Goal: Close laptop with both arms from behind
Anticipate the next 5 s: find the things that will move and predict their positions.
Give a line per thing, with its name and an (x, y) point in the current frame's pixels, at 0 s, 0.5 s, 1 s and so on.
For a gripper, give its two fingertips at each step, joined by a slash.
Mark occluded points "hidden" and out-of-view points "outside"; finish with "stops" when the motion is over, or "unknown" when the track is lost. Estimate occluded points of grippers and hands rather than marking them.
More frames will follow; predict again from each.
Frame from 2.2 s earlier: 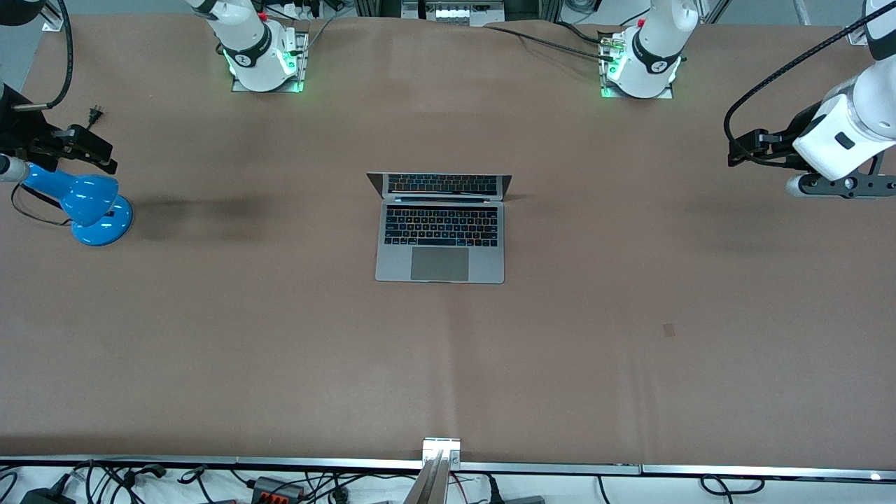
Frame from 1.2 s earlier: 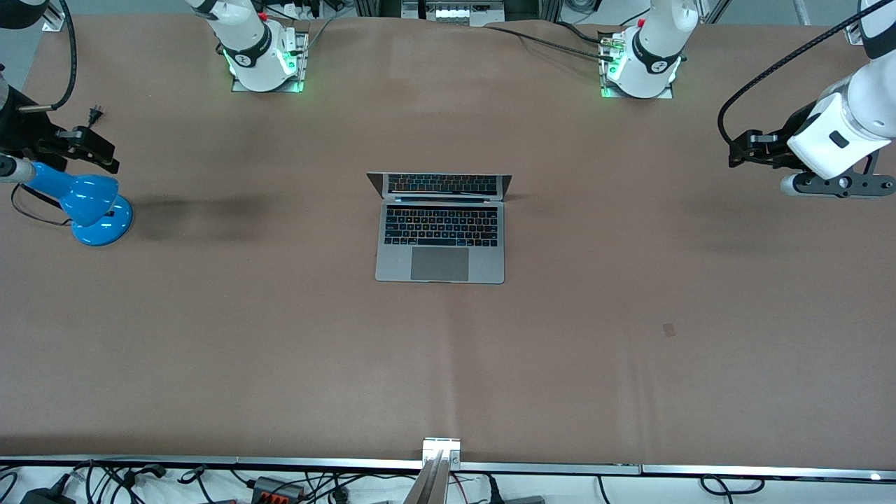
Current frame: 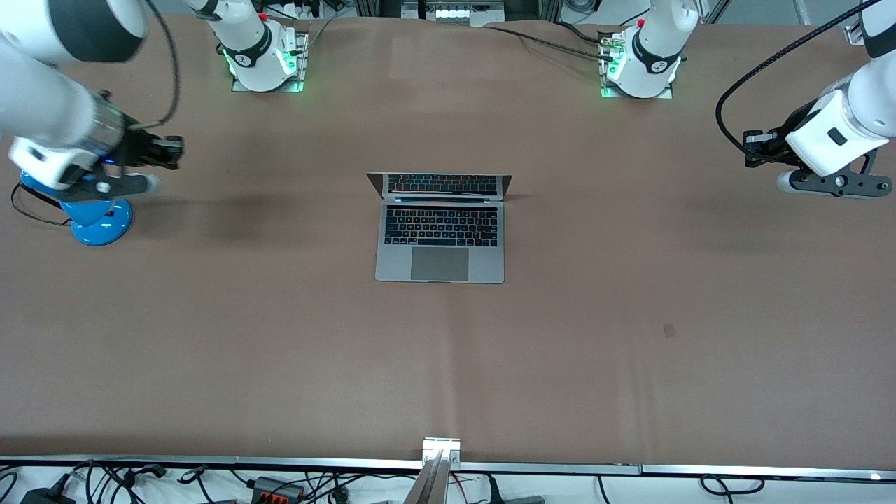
robot's left gripper: (747, 162)/(749, 162) (743, 159)/(746, 159) (754, 166)/(756, 166) (709, 183)/(709, 184) (614, 180)/(615, 180) (532, 152)/(532, 152) (505, 167)/(506, 167) (498, 179)/(498, 179) (493, 190)/(493, 190) (495, 200)/(495, 201) (500, 220)/(500, 220)
robot's right gripper: (178, 165)/(178, 165) (248, 156)/(248, 156) (292, 137)/(293, 136) (327, 136)/(328, 136) (353, 139)/(353, 138) (368, 144)/(369, 144) (374, 151)/(374, 151) (378, 164)/(378, 164) (377, 174)/(378, 174) (384, 197)/(384, 197) (391, 222)/(391, 222)

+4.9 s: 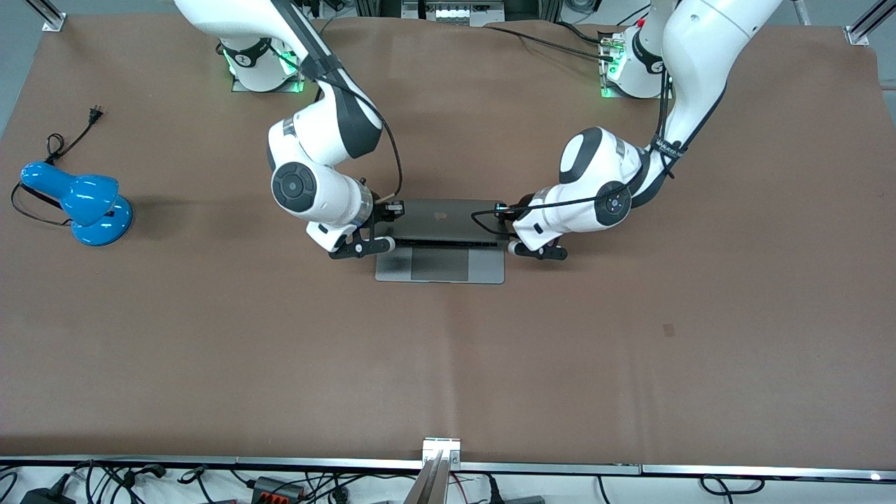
robot's left gripper: (498, 215)/(500, 216) (500, 221)/(501, 222) (501, 230)/(501, 230) (495, 237)/(495, 237) (496, 240)/(496, 240) (507, 244)/(508, 244) (580, 220)/(580, 220) (672, 194)/(672, 194) (718, 174)/(722, 174) (718, 155)/(753, 154) (678, 150)/(726, 149)
robot's right gripper: (390, 219)/(390, 218) (391, 231)/(392, 230) (394, 239)/(394, 239) (393, 246)/(394, 246) (394, 249)/(394, 249) (394, 249)/(394, 249) (377, 260)/(378, 260) (310, 252)/(311, 252) (226, 253)/(260, 255) (164, 257)/(215, 263) (60, 251)/(111, 257)

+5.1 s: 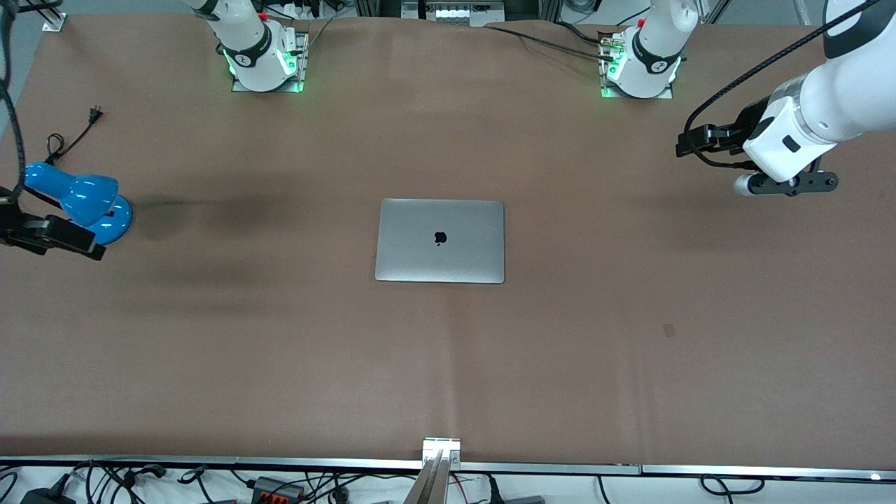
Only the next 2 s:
robot's left gripper: (678, 151)/(727, 150) (697, 179)/(749, 176) (704, 179)/(758, 177) stops
robot's right gripper: (49, 250)/(101, 255) (31, 237)/(87, 240) (49, 201)/(103, 204) (58, 171)/(112, 174) (58, 170)/(111, 173)

